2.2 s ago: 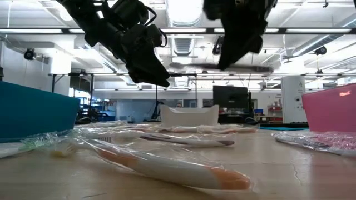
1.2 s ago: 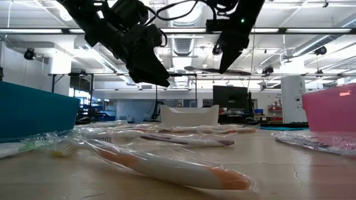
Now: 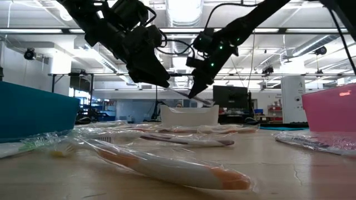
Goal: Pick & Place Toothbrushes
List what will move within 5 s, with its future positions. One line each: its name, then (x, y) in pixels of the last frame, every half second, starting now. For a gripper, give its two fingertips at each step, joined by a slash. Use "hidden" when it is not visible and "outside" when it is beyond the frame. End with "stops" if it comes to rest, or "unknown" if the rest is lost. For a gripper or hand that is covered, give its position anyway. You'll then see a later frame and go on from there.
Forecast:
wrapped purple toothbrush: (189, 97) (185, 107) (185, 110) hidden hidden hidden hidden hidden hidden hidden hidden
robot's left gripper: (166, 85)/(167, 78) (166, 86)/(167, 79) (166, 86)/(167, 79) (166, 86)/(167, 79) (166, 86)/(167, 79) (164, 88)/(164, 83) stops
robot's right gripper: (189, 97)/(189, 97) (188, 110)/(188, 110) (192, 112)/(192, 112) (191, 110)/(193, 110) (187, 84)/(190, 85) (190, 70)/(192, 71) (206, 60)/(206, 60) (207, 46)/(207, 46) (206, 52)/(206, 52) (206, 57)/(206, 57) (204, 57)/(204, 57)

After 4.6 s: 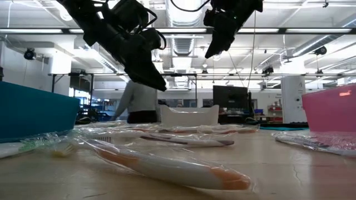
robot's left gripper: (163, 89)/(163, 85) (163, 89)/(163, 85) (163, 89)/(163, 85) (163, 89)/(163, 85) (163, 89)/(163, 85) (163, 89)/(163, 85) (163, 89)/(163, 85) (163, 89)/(163, 85) (164, 89)/(164, 84) (153, 98)/(158, 93) (136, 111)/(144, 111)
robot's right gripper: (206, 57)/(206, 57) (204, 57)/(204, 57) (203, 56)/(203, 56) (205, 59)/(205, 59) (205, 59)/(205, 59) (217, 53)/(217, 53) (237, 45)/(237, 45) (242, 52)/(242, 52) (238, 49)/(238, 49) (230, 40)/(230, 40) (228, 39)/(228, 39)

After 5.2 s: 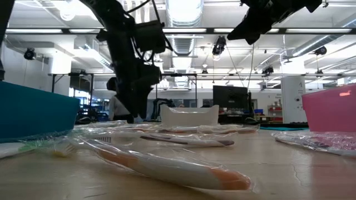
wrapped orange toothbrush: (132, 128) (132, 128) (132, 128) (132, 99) (121, 65) (66, 22) (27, 31) (19, 73) hidden hidden hidden
robot's left gripper: (134, 115)/(142, 117) (127, 132)/(134, 135) (128, 132)/(131, 133) (132, 118)/(132, 118) (125, 63)/(125, 63) (47, 28)/(46, 26) outside outside outside (11, 69)/outside (100, 55)/(101, 50)
robot's right gripper: (228, 38)/(228, 38) (228, 38)/(228, 38) (228, 39)/(228, 39) (229, 41)/(229, 41) (230, 46)/(230, 46) (231, 48)/(231, 48) (226, 48)/(226, 48) (214, 61)/(214, 62) (214, 62)/(214, 63) (214, 62)/(214, 62) (229, 69)/(229, 69)

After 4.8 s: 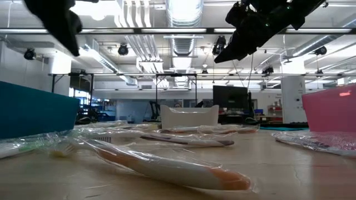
wrapped green toothbrush: (105, 131) (105, 131) (105, 131) (105, 131) (105, 131) (105, 131) (106, 127) (125, 96) (155, 54) (173, 32) (179, 27)
robot's left gripper: (79, 55)/(75, 49) (122, 56)/(124, 52) (131, 70)/(131, 68) (122, 93)/(118, 92) (117, 113)/(112, 114) (109, 132)/(104, 135) (105, 137)/(105, 138) (135, 93)/(135, 93) (180, 27)/(180, 27) (178, 4)/(178, 4) outside
robot's right gripper: (215, 62)/(215, 62) (231, 60)/(231, 60) (234, 44)/(234, 44) (234, 38)/(234, 38) (234, 38)/(234, 38) (234, 38)/(234, 38) (233, 37)/(233, 37) (232, 37)/(232, 37) (227, 37)/(227, 38) (206, 22)/(205, 24) (184, 16)/(184, 23)

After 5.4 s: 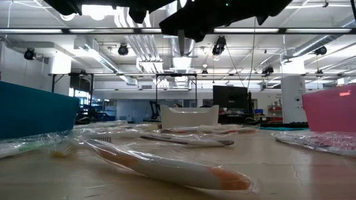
wrapped green toothbrush: (181, 26) (182, 27) (183, 29) (203, 30) (262, 28) (309, 25) hidden hidden hidden hidden hidden
robot's left gripper: outside outside (178, 8)/(180, 2) (159, 34)/(163, 25) (150, 49)/(156, 45) (150, 50)/(156, 44) (149, 51)/(156, 44) (148, 54)/(155, 48) (148, 56)/(155, 50) (148, 57)/(154, 52) (145, 61)/(151, 56)
robot's right gripper: (161, 26)/(162, 31) (168, 31)/(168, 32) (169, 33)/(169, 33) (185, 43)/(185, 43) (261, 48)/(261, 49) outside outside outside outside outside (283, 37)/(278, 36)

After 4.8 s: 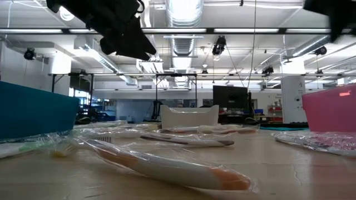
wrapped blue toothbrush: (125, 126) (125, 126) (125, 126) (125, 126) (125, 126) (125, 126) (125, 126) (125, 126) (129, 116) (160, 78) (186, 35)
robot's left gripper: (147, 58)/(154, 53) (136, 67)/(142, 61) (119, 76)/(127, 73) (121, 97)/(128, 97) (127, 112)/(135, 115) (123, 123)/(130, 127) (124, 124)/(128, 126) (127, 125)/(129, 126) (133, 112)/(133, 112) (160, 73)/(160, 73) (187, 22)/(187, 22)
robot's right gripper: (354, 38)/(334, 44) (237, 38)/(238, 38) (218, 51)/(219, 51) (219, 54)/(220, 54) (219, 55)/(221, 55) (220, 56)/(221, 55) (220, 56)/(221, 55) (220, 55)/(221, 55) (220, 56)/(221, 56) (216, 51)/(217, 52) (209, 32)/(210, 35)

